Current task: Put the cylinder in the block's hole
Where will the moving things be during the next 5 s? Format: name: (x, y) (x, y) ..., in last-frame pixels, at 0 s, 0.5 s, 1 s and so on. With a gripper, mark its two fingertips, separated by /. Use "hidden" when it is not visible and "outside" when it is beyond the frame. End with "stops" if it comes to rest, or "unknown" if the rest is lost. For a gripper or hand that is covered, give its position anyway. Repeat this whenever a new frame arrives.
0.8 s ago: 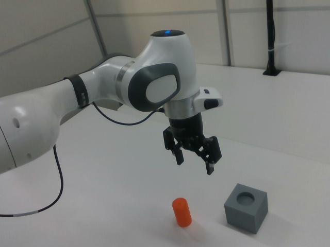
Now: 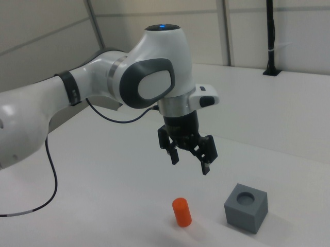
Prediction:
orange cylinder: (182, 212) (182, 212) (182, 212) (183, 212) (183, 212) (204, 187) (221, 176) (235, 186) (242, 191) stops
black robot gripper: (175, 164)/(205, 173) (161, 176)/(191, 184) (162, 187)/(188, 193) (167, 198)/(188, 202) (172, 209)/(188, 211) (192, 184)/(209, 187) (209, 173)/(226, 178) (222, 181)/(239, 187) (224, 182)/(244, 190) (213, 175)/(238, 184) (201, 169)/(232, 178)

